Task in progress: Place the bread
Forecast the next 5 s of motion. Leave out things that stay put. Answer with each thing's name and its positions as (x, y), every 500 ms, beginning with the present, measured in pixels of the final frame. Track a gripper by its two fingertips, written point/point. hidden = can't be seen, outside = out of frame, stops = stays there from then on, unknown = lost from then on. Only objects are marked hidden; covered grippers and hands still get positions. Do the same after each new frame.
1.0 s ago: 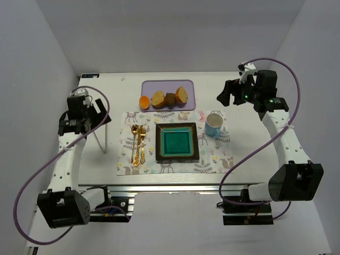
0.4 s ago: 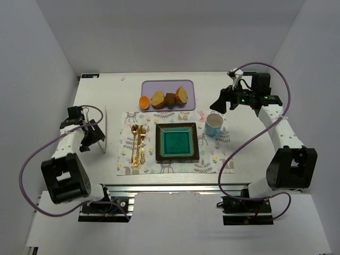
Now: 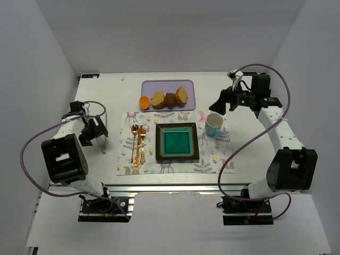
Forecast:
small orange bread roll: (144, 103) (144, 103) (144, 103) (144, 103) (144, 103) (144, 102) (144, 102) (144, 101) (145, 101) (146, 101) (155, 107)
metal tongs: (99, 128) (102, 126) (103, 124) (103, 118) (115, 105) (127, 105) (131, 102) (133, 103) (134, 107) (134, 107) (142, 113)
robot's left gripper: (93, 144)/(107, 136) (97, 141)/(111, 136) (99, 138)/(109, 135) (105, 134)/(105, 134) (115, 115)/(121, 112) (129, 113)/(135, 110) (129, 109)/(135, 107) (127, 109)/(134, 107) (129, 114)/(136, 112) (134, 114)/(136, 114) (134, 108)/(136, 107)

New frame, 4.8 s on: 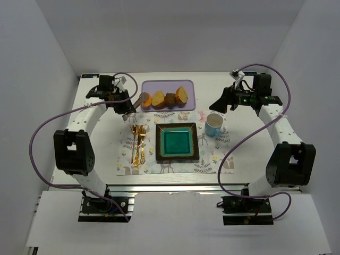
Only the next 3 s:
small orange bread roll: (146, 100) (170, 120) (177, 133) (176, 134) (169, 132) stops
metal tongs: (135, 105) (153, 126) (161, 137) (159, 129) (120, 118) (99, 134) (99, 134)
robot's left gripper: (134, 112)/(136, 111) (145, 128)/(147, 128) (155, 146)/(158, 146) (152, 139)/(158, 140) (111, 124)/(116, 123) (94, 143)/(105, 139) (90, 140)/(105, 132)
robot's right gripper: (209, 107)/(217, 102) (209, 107)/(217, 102) (209, 107)/(217, 102) (209, 107)/(217, 102) (210, 107)/(217, 102) (214, 107)/(222, 101) (218, 104)/(229, 101)

